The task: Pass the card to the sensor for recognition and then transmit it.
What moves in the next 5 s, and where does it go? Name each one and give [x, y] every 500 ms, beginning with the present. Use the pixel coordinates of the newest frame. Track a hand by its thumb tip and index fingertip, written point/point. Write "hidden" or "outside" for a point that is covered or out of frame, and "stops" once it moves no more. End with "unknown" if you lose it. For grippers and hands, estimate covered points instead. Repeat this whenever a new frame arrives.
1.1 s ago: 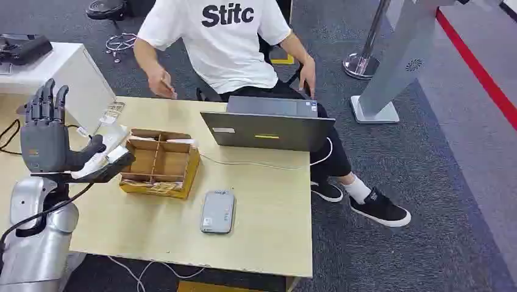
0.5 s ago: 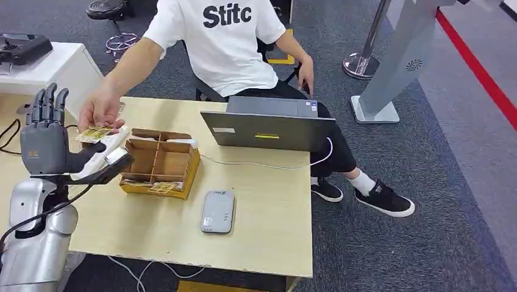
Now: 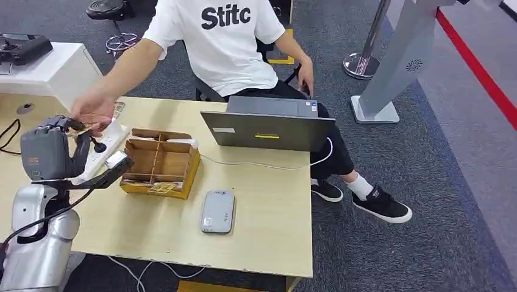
yellow patterned card: [84, 131] [181, 158] [212, 196] [217, 207] [168, 145] [179, 134] [190, 123] [199, 115] [203, 115] stops
gray robot hand: [87, 133]/[83, 126] [177, 161]/[175, 153] [217, 198]/[217, 187] [219, 208]/[220, 197] [174, 147]/[172, 137] [178, 166]/[175, 142] [181, 185]/[178, 147] [182, 201]/[180, 153] [170, 202]/[176, 159] [166, 202]/[174, 161] [164, 197]/[170, 168]
human hand on the left: [74, 120]/[94, 131] [127, 176]/[119, 187] [120, 177]/[110, 193] [106, 120]/[95, 115] [162, 127]/[154, 133] [175, 120]/[170, 130] [189, 113]/[185, 126] [199, 109]/[196, 124] [197, 112]/[193, 124] [198, 113]/[193, 124] [190, 121]/[179, 130]
human hand on the right: [300, 89]/[311, 97] [301, 90]/[312, 97] [301, 90]/[313, 97] [296, 80]/[307, 89] [267, 80]/[280, 89] [268, 81]/[281, 90] [269, 83]/[281, 92] [270, 84]/[281, 93] [273, 83]/[281, 93] stops

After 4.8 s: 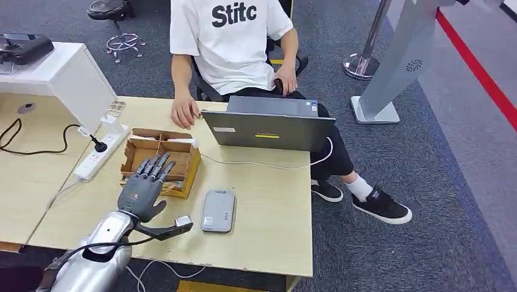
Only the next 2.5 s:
yellow patterned card: [163, 187] [163, 186] [146, 143] hidden hidden hidden
gray robot hand: [165, 202]/[174, 162] [163, 190]/[165, 177] [148, 146]/[144, 136] [107, 179]/[96, 181] [66, 212]/[48, 226] [33, 238]/[10, 262]
human hand on the left: [198, 114]/[193, 124] [178, 131]/[159, 138] [170, 118]/[145, 131] [185, 113]/[166, 127] [200, 108]/[186, 122] [212, 104]/[203, 119]

